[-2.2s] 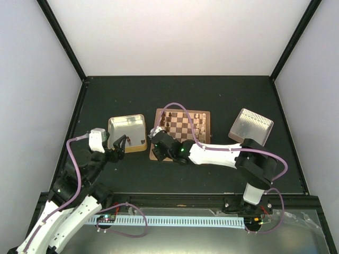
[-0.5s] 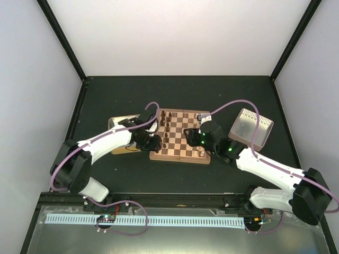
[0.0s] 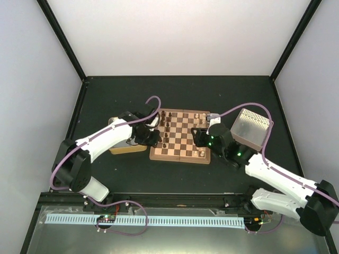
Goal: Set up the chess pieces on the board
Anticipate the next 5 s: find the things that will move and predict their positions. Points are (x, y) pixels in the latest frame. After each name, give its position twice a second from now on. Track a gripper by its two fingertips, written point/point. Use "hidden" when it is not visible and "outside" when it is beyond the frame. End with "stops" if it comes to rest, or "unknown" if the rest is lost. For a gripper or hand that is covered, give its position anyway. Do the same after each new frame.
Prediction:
left gripper: (161, 139)/(158, 144) (160, 126)/(157, 128) (161, 127)/(158, 128) (161, 126)/(158, 128) (161, 127)/(158, 129) (161, 128)/(158, 130) (162, 130)/(159, 132) stops
right gripper: (193, 136)/(192, 129) (201, 134)/(200, 128) stops

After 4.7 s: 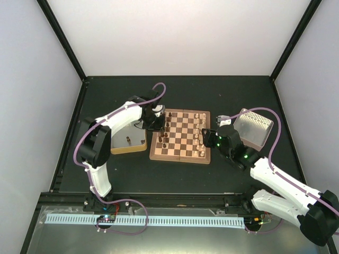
left gripper: (164, 131)/(160, 132) (163, 131)/(160, 132) (161, 129)/(157, 130) (163, 125)/(159, 127) (165, 125)/(160, 127) (160, 125)/(154, 127) (138, 128)/(130, 130) (132, 137)/(127, 139) (130, 137)/(127, 139) (141, 140)/(138, 141) (153, 146)/(149, 147)

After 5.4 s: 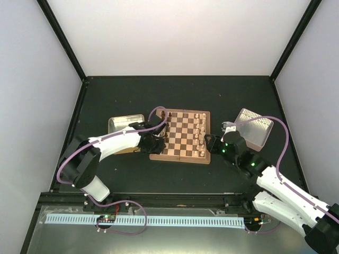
gold metal tin: (127, 134) (127, 134) (127, 134) (127, 134) (127, 134) (127, 134) (127, 134) (127, 134) (130, 133) (132, 131) (134, 126)
dark chess pawn: hidden hidden hidden (142, 141) (142, 141) (142, 141) (142, 141) (143, 141) (147, 136) (151, 130) (148, 117)
slender dark chess piece: hidden hidden hidden hidden hidden hidden hidden hidden hidden (136, 142) (145, 134)
left gripper: (160, 150)/(156, 152) (158, 143)/(154, 146) (145, 138)/(142, 142) (131, 141)/(126, 144) (131, 144)/(124, 146) (131, 140)/(126, 142) (132, 128)/(127, 129) (132, 117)/(129, 119) (131, 117)/(128, 119) (130, 117)/(127, 119) (126, 119)/(122, 120)
right gripper: (206, 141)/(204, 135) (206, 142)/(205, 136) (204, 142)/(203, 136) (201, 143)/(200, 137) (201, 141)/(200, 136) (201, 134)/(201, 129) (202, 127)/(202, 122) (203, 121)/(203, 116) (205, 120)/(205, 116) (207, 120)/(206, 115) (208, 119)/(207, 115)

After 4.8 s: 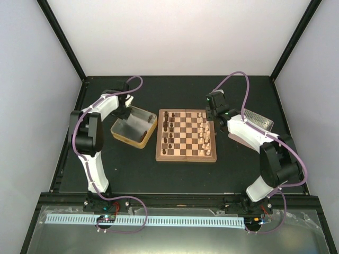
dark chess pawn: (150, 118) (145, 114) (142, 113) hidden hidden hidden hidden hidden hidden hidden (184, 143)
slender dark chess piece: (143, 136) (147, 131) (149, 128) (149, 128) (149, 128) (149, 128) (149, 128) hidden hidden hidden hidden
left gripper: (127, 117)/(124, 119) (125, 121)/(119, 122) (130, 120)/(123, 121) (142, 117)/(136, 118) (145, 115)/(141, 117) (150, 118)/(147, 121) (169, 120)/(166, 123) (175, 129)/(173, 132) (182, 138)/(180, 142) (181, 139)/(178, 144) (172, 132)/(171, 138)
right gripper: (208, 120)/(208, 115) (207, 119)/(207, 114) (206, 118)/(206, 113) (206, 118)/(206, 113) (205, 117)/(205, 112) (198, 113)/(197, 108) (184, 114)/(180, 110) (193, 123)/(189, 118) (202, 133)/(199, 126) (200, 140)/(198, 133) (189, 144)/(188, 138)

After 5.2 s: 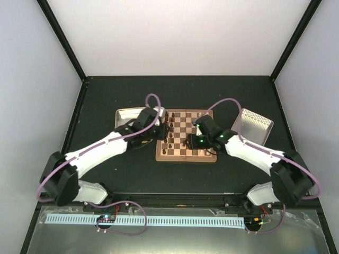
dark chess pawn: (184, 143) hidden hidden hidden (184, 138) (182, 138) hidden hidden (154, 175) hidden hidden
left gripper: (169, 130)/(168, 137) (162, 129)/(160, 137) (158, 131)/(156, 140) (165, 135)/(163, 143) (172, 139)/(171, 146) (180, 143)/(179, 147) (182, 138)/(181, 142) (179, 142)/(177, 147) (174, 148)/(170, 156) (166, 161)/(162, 168) (163, 172)/(158, 179)
right gripper: (185, 145)/(185, 140) (182, 145)/(183, 141) (181, 145)/(181, 141) (183, 141)/(182, 138) (185, 137)/(184, 134) (182, 136)/(181, 133) (182, 136)/(181, 134) (185, 138)/(183, 135) (189, 140)/(186, 136) (189, 147)/(185, 142) (190, 149)/(186, 144)

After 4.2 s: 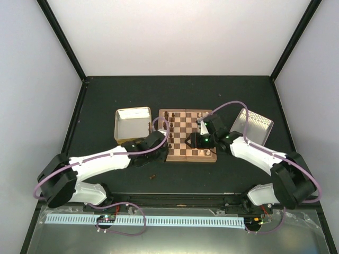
left gripper: (167, 153)/(164, 161) (165, 165)/(160, 172) (162, 177)/(157, 183) (159, 186)/(154, 191) (157, 188)/(153, 193) (161, 184)/(158, 188) (171, 173)/(168, 176) (178, 164)/(177, 166) (179, 163)/(177, 166) (159, 151)/(160, 158) (145, 143)/(148, 148)
right gripper: (189, 146)/(185, 141) (189, 148)/(186, 143) (190, 150)/(187, 145) (191, 151)/(188, 146) (191, 152)/(188, 146) (186, 155)/(183, 151) (182, 160)/(179, 157) (181, 161)/(179, 160) (180, 162)/(178, 160) (179, 154)/(177, 151) (175, 151)/(173, 148)

